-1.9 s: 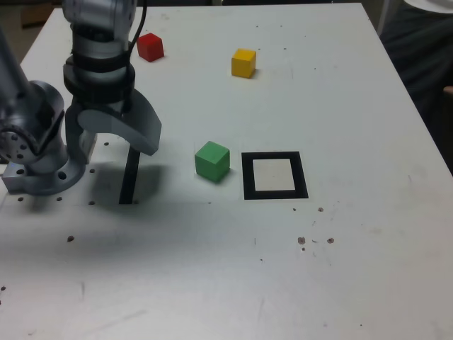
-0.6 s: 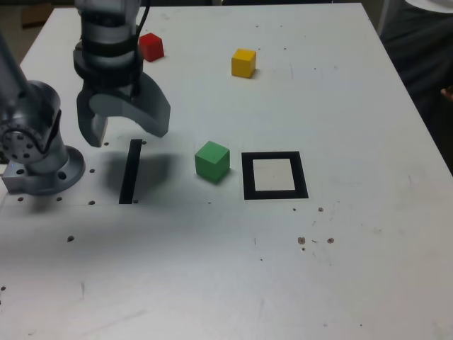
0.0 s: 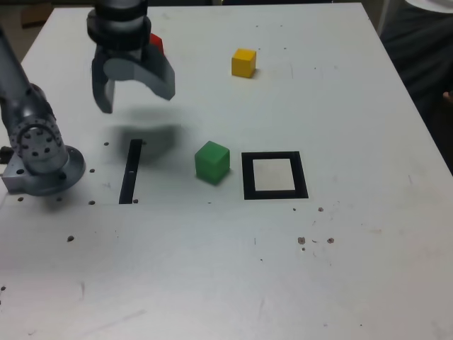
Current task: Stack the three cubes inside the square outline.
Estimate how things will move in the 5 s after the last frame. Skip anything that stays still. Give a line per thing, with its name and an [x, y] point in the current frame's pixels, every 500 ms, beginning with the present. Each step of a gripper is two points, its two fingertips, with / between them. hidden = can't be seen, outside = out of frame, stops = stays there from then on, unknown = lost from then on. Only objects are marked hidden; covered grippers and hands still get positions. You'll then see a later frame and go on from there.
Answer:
red cube: [151, 47] [151, 47] [151, 47] [151, 47] [151, 47] [151, 47] [151, 47] [152, 48] [154, 49] [156, 50] [179, 62]
gripper: [170, 112]/[113, 105] [184, 77]/[131, 74] [185, 56]/[137, 54] [181, 39]/[136, 39] [181, 39]/[140, 41] [174, 43]/[136, 46] [165, 51]/[137, 53] [152, 52]/[141, 53] [152, 53]/[141, 53] [159, 53]/[148, 53] [186, 60]/[172, 59]

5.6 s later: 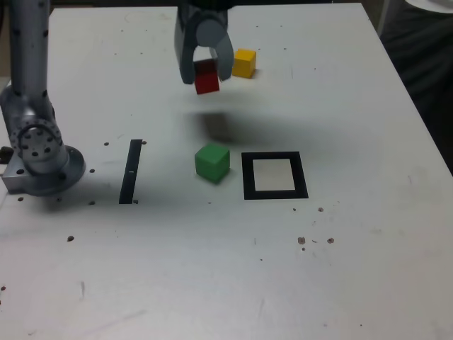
red cube: [206, 76] [231, 102] [253, 130] [265, 150] [271, 162] [273, 166] stops
gripper: [210, 80]/[194, 80] [236, 106]/[219, 105] [257, 135]/[240, 133] [269, 155]/[252, 152] [307, 171]/[258, 164] [314, 165]/[254, 158] [307, 101]/[251, 100] [288, 63]/[237, 62] [276, 51]/[228, 47] [263, 58]/[218, 43] [268, 75]/[226, 59]

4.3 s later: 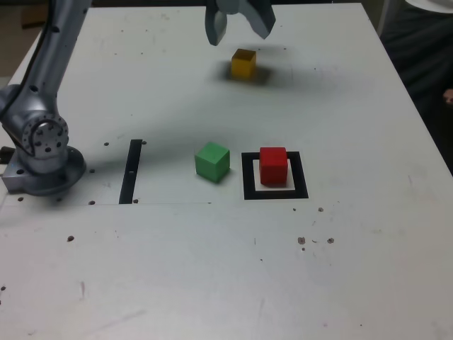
yellow cube: [243, 63] [243, 63] [243, 63] [243, 63] [243, 61] [245, 56] [250, 76] [255, 101] [264, 127] [268, 140] [271, 143]
gripper: [269, 54]/[223, 41] [265, 65]/[222, 50] [257, 80]/[230, 69] [248, 77]/[234, 71] [249, 77]/[234, 71] [255, 68]/[239, 62] [257, 84]/[239, 79] [264, 116]/[243, 111] [271, 143]/[249, 138] [279, 159]/[258, 155] [319, 164]/[257, 152]

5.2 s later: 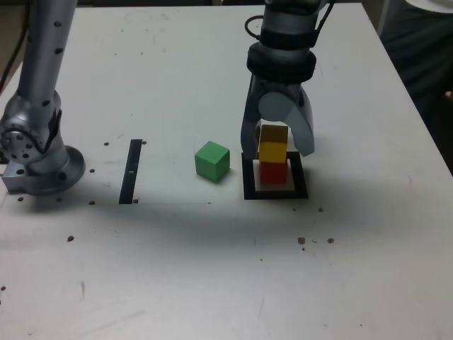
green cube: [212, 161] [212, 161] [212, 161] [212, 161] [212, 161] [212, 161] [212, 161] [208, 160] [202, 154] [203, 136] [222, 112]
gripper: [320, 163]/[256, 152] [298, 138]/[233, 130] [239, 138]/[177, 123] [223, 144]/[168, 119] [224, 164]/[173, 134] [228, 171]/[180, 141] [226, 181]/[183, 152] [210, 174]/[189, 161] [206, 171]/[192, 162] [206, 146]/[192, 138] [224, 112]/[207, 104]

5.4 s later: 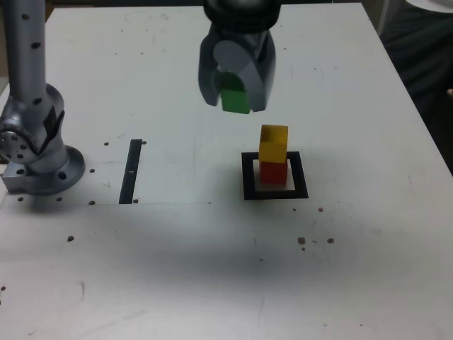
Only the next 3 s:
green cube: [236, 93] [255, 104] [269, 112] [272, 117] [272, 122] stops
gripper: [245, 107]/[226, 101] [268, 120]/[249, 115] [277, 127]/[258, 122] [321, 137]/[256, 120] [318, 138]/[252, 120] [271, 111]/[205, 95] [195, 122]/[131, 106]

